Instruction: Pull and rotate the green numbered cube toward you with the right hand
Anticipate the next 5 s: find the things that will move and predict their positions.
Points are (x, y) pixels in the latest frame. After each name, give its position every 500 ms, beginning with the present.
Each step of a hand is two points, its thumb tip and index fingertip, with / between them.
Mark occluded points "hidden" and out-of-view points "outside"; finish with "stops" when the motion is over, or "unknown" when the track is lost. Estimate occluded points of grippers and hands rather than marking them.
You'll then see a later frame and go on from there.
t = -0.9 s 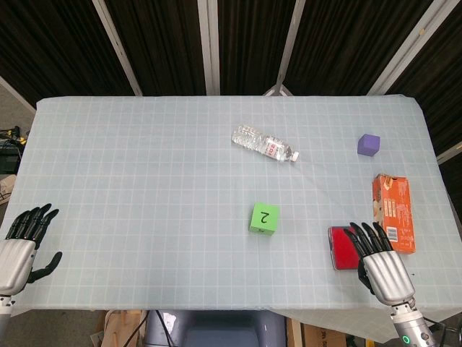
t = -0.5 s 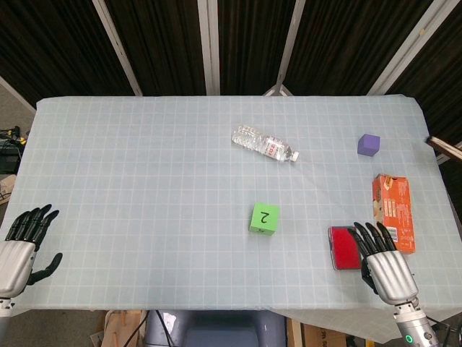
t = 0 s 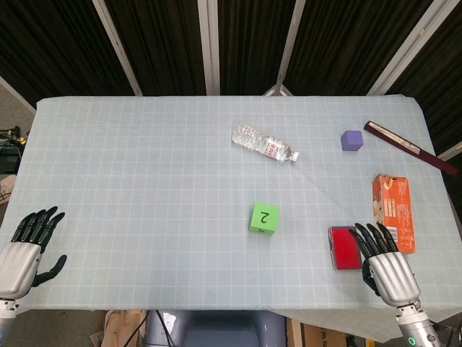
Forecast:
green numbered cube: (264, 219) (264, 219) (264, 219) (264, 219) (264, 219) (264, 219) (264, 219) (263, 220) (265, 224) (260, 231) (256, 237)
left robot hand: (65, 257)/(64, 214) (63, 254)/(61, 212) (60, 252)/(58, 209) (58, 250)/(55, 207) (59, 251)/(56, 207) (61, 252)/(58, 209) (60, 252)/(57, 208) (59, 251)/(57, 208) (59, 251)/(57, 208) (57, 250)/(54, 207) (57, 250)/(53, 207)
right robot hand: (366, 262)/(350, 230) (336, 246)/(318, 216) (303, 222)/(287, 199) (283, 216)/(268, 196) (285, 216)/(271, 196) (289, 218)/(274, 198) (289, 220)/(275, 202) (289, 224)/(275, 207) (294, 231)/(279, 214) (292, 244)/(276, 227) (288, 257)/(271, 241)

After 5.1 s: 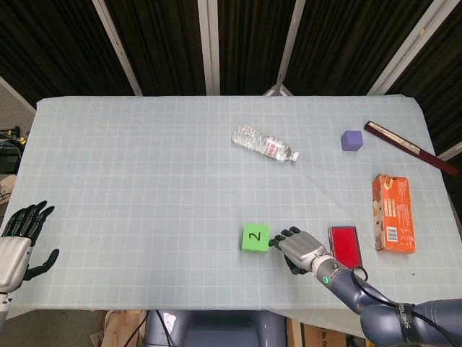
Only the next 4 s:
green numbered cube: (255, 239) (249, 243) (246, 245) (240, 240) (237, 239) (235, 233) stops
right robot hand: (287, 260)/(270, 244) (275, 269)/(258, 257) (262, 275)/(242, 267) (249, 272)/(229, 265) (233, 271)/(213, 265) (227, 262)/(206, 256) (225, 259)/(203, 253) (246, 261)/(224, 256) (284, 260)/(261, 254)

